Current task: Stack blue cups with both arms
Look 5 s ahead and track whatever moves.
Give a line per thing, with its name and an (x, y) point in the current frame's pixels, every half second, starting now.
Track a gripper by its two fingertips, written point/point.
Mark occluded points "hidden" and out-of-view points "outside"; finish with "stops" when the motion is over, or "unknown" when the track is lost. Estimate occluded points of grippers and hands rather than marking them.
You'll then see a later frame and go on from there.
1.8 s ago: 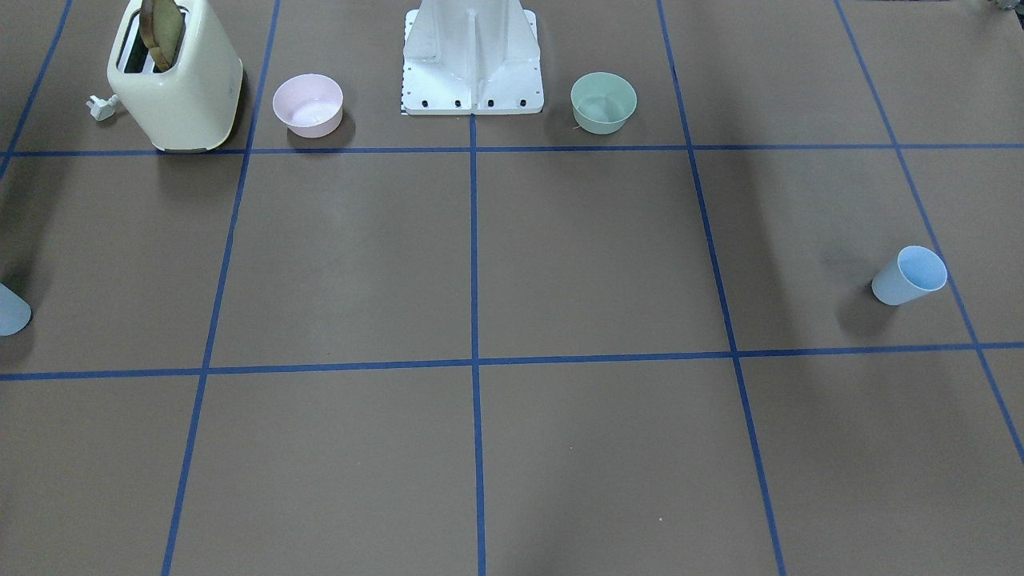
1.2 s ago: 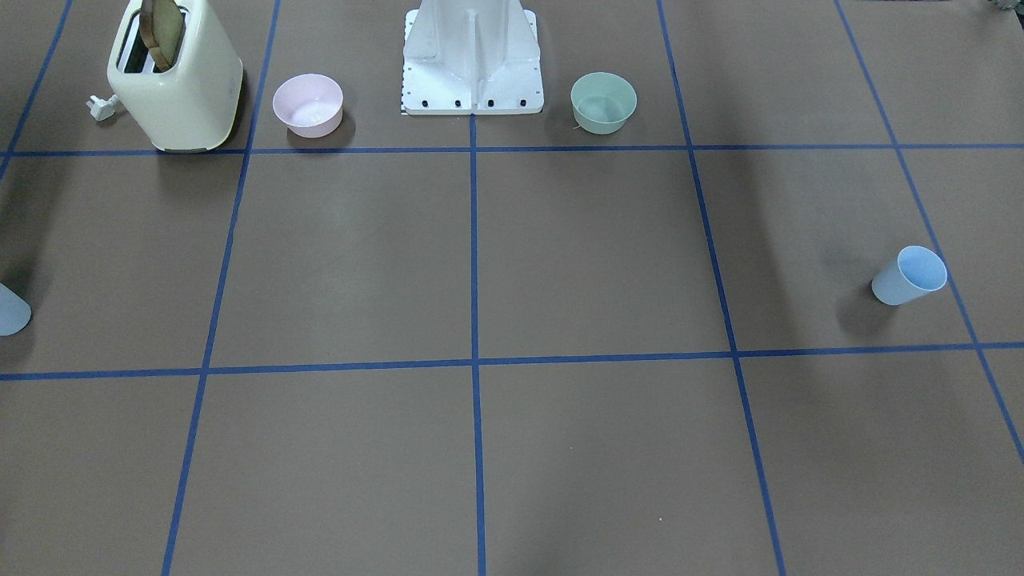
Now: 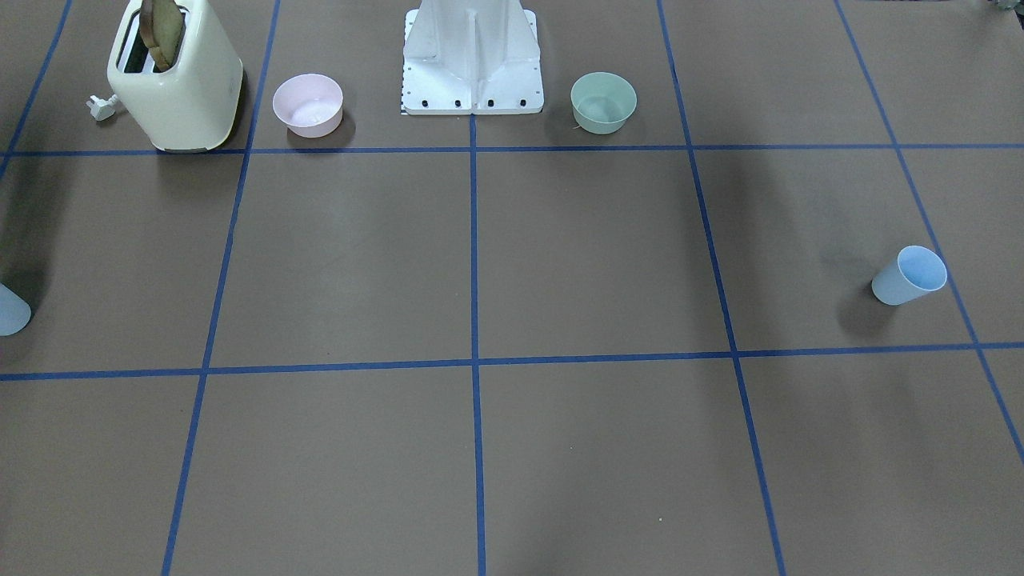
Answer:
light blue cup: (909, 277) (909, 277) (909, 277) (909, 277) (909, 277) (909, 277) (909, 277) (909, 277) (900, 276) (880, 275) (800, 268)
robot's left gripper: outside outside/(992, 273) (1012, 287)/(955, 279) (999, 286)/(942, 278) (988, 290)/(932, 280) (982, 285)/(927, 276) (968, 280)/(916, 271) (944, 281)/(923, 277) (931, 281)/(930, 280) (911, 281)/(909, 280) (799, 270)/(798, 270)

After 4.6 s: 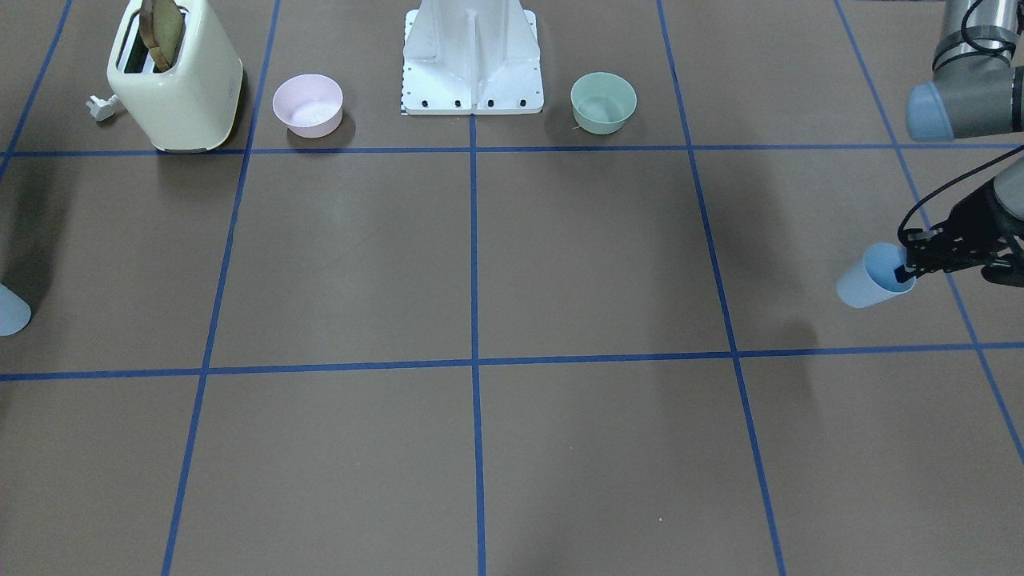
light blue cup: (875, 275) (780, 266) (684, 257) (590, 248) (560, 239) (534, 232) (533, 231) (531, 231) (521, 236) (509, 241) (489, 248)
light blue cup: (0, 307) (0, 307) (0, 307) (0, 307) (0, 307) (0, 307) (0, 307) (0, 309) (1, 314) (3, 324) (8, 341)
robot's left gripper: (898, 279)/(897, 279) (770, 268)/(768, 268) (650, 252)/(649, 252) (594, 240)/(592, 240) (569, 234)/(567, 234) (557, 229)/(555, 229) (556, 228)/(555, 228) (556, 228)/(554, 228) (542, 232)/(540, 232) (513, 238)/(512, 238) (504, 246)/(503, 246)

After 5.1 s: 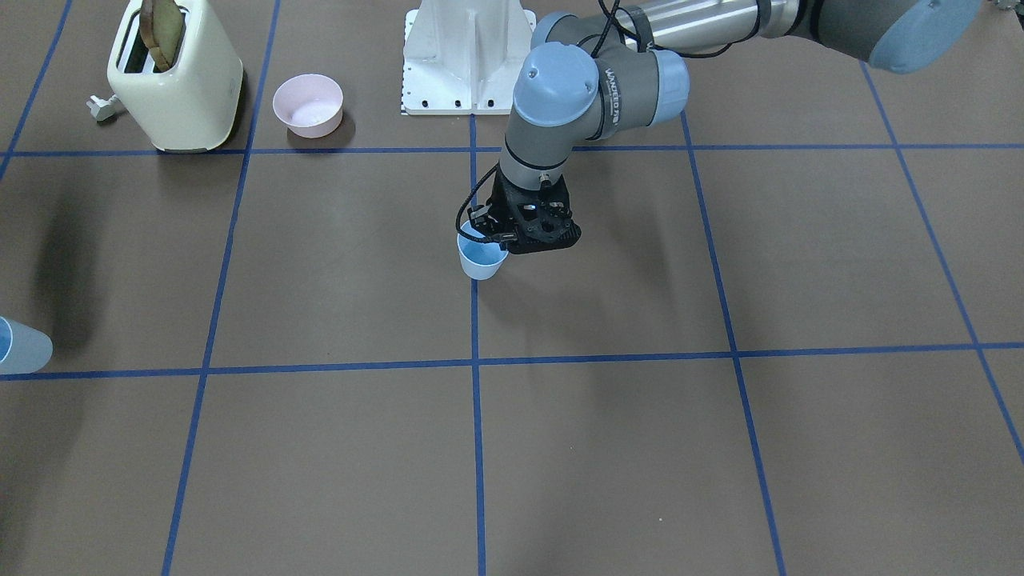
light blue cup: (10, 346) (10, 347) (10, 349) (10, 349) (46, 343) (94, 334) (145, 325) (252, 293) (327, 271) (362, 263) (408, 249)
robot's left gripper: (504, 247)/(502, 247) (500, 246)/(499, 247) (498, 247)/(497, 247) (512, 244)/(479, 247) (536, 234)/(480, 236) (637, 254)/(578, 251) (787, 291)/(723, 281) (919, 314)/(851, 299) (994, 318)/(928, 299) outside/(994, 310) outside
robot's right gripper: outside outside outside outside outside (22, 350)/(20, 350) (139, 319)/(137, 318) (244, 284)/(241, 284) (311, 269)/(308, 269) (368, 255)/(365, 254) (411, 240)/(408, 239)

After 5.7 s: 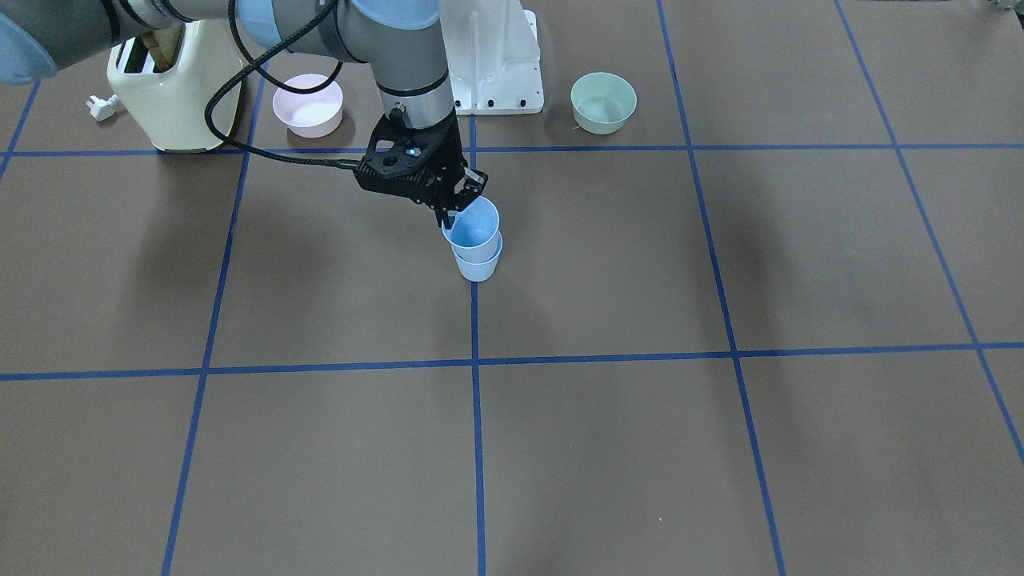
robot's right gripper: (446, 228)/(443, 228) (452, 223)/(450, 223) (451, 225)/(449, 224) (450, 226)/(447, 225) (462, 229)/(430, 224) (430, 253)/(365, 245) (242, 304)/(166, 303) (27, 317)/outside outside outside outside

